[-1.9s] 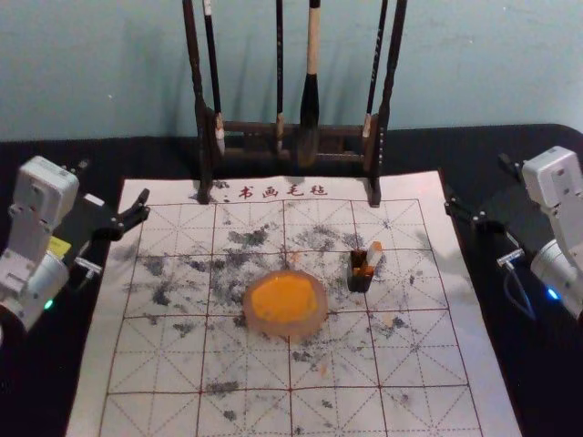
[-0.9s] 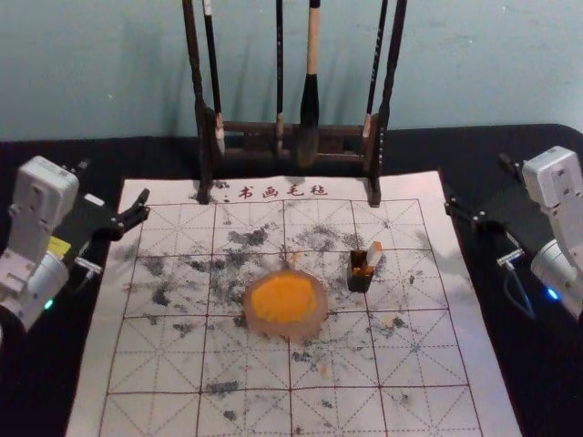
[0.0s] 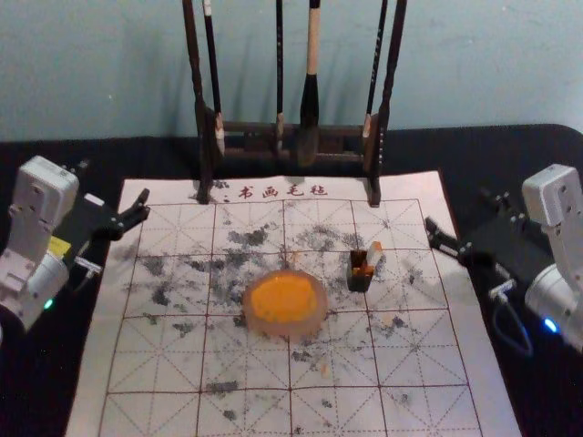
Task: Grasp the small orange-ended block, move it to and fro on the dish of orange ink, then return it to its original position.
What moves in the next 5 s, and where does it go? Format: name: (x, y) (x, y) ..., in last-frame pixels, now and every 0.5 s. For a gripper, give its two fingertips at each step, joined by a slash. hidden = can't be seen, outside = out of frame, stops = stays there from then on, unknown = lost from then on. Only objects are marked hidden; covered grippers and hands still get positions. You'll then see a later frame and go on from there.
small orange-ended block: (370, 260) (370, 260) (370, 260) (370, 260) (370, 260) (370, 260) (370, 260) (370, 260) (368, 257) (366, 253) (348, 252)
robot's right gripper: (431, 215)/(482, 186) (387, 254)/(434, 225) (348, 236)/(395, 215) (342, 240)/(388, 224) (347, 246)/(394, 232) (348, 250)/(395, 235) (351, 248)/(391, 235) (363, 245)/(380, 239) (370, 244)/(377, 241) (369, 235)/(376, 233) (370, 205)/(377, 201)

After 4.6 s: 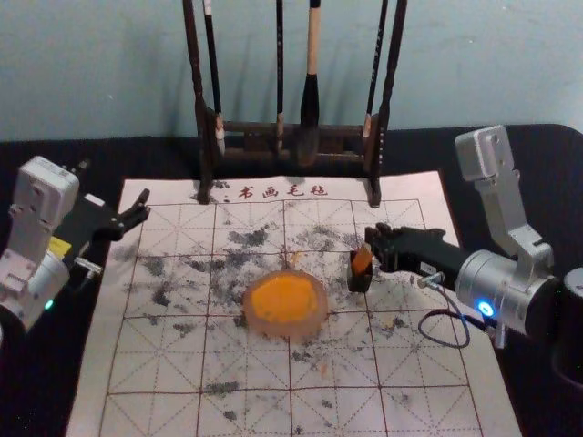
small orange-ended block: (365, 252) (344, 252) (323, 251) (304, 255) (293, 269) (286, 267) (285, 266) (287, 266) (288, 267) (290, 270) (293, 275)
robot's right gripper: (370, 229)/(377, 227) (367, 200)/(374, 195) (329, 207)/(333, 200) (301, 237)/(304, 230) (288, 255)/(291, 247) (278, 249)/(281, 242) (279, 247)/(282, 240) (280, 248)/(283, 241) (279, 250)/(282, 243) (281, 250)/(284, 243) (287, 251)/(290, 243)

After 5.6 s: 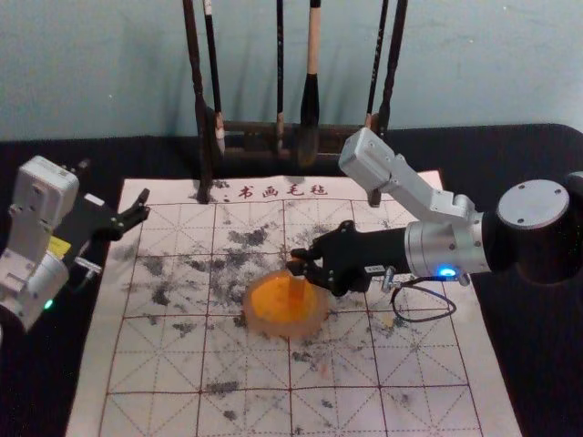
small orange-ended block: (297, 280) (288, 294) (275, 291) (271, 282) (281, 268) (293, 268) (304, 282) (295, 298) (278, 298) (269, 286) (279, 281)
robot's right gripper: (290, 262)/(293, 254) (279, 276)/(282, 268) (265, 272)/(268, 264) (262, 263)/(265, 255) (272, 249)/(275, 242) (285, 248)/(288, 241) (296, 262)/(299, 255) (287, 277)/(289, 269) (268, 279)/(271, 271) (259, 266)/(262, 258) (265, 254)/(268, 247)

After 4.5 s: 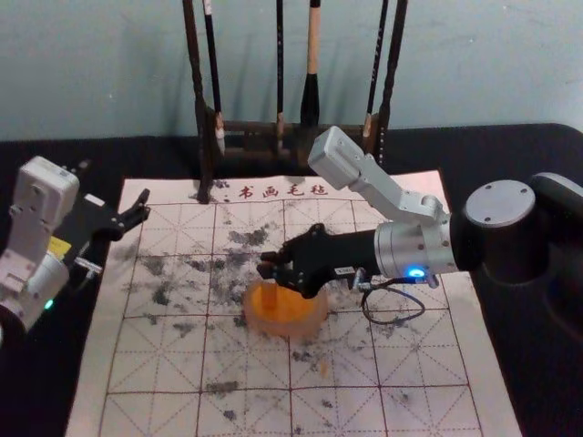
small orange-ended block: (269, 286) (279, 281) (289, 277) (299, 272) (295, 288) (283, 298) (271, 291) (269, 281) (275, 269) (281, 269) (284, 269)
robot's right gripper: (259, 266)/(262, 258) (265, 254)/(268, 247) (279, 250)/(282, 243) (289, 254)/(292, 247) (286, 269)/(289, 261) (272, 278)/(275, 270) (258, 273)/(261, 266) (257, 261)/(260, 253) (265, 250)/(269, 243) (272, 249)/(275, 242) (276, 249)/(279, 243)

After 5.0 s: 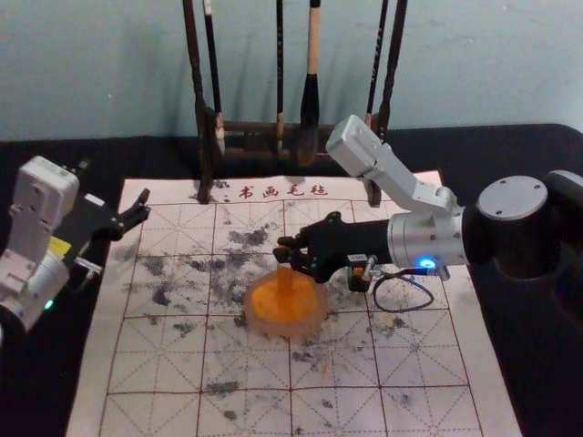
small orange-ended block: (284, 269) (295, 243) (329, 223) (361, 229) (367, 240) (368, 245) (367, 250) (367, 255) (367, 259) stops
robot's right gripper: (276, 249)/(279, 243) (281, 227)/(285, 220) (327, 190)/(332, 184) (360, 202)/(366, 197) (364, 216)/(370, 210) (367, 220)/(372, 214) (366, 226)/(372, 221) (366, 230)/(371, 225) (365, 237)/(370, 232) (364, 241)/(369, 236) (361, 240)/(367, 235)

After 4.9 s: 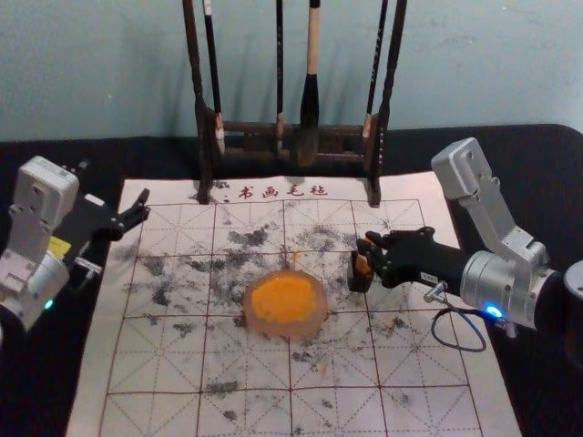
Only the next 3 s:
robot's right gripper: (361, 240)/(367, 235) (359, 241)/(368, 234) (348, 249)/(375, 226) (343, 245)/(384, 212) (390, 185)/(441, 159) (403, 210)/(453, 186) (403, 208)/(453, 184)

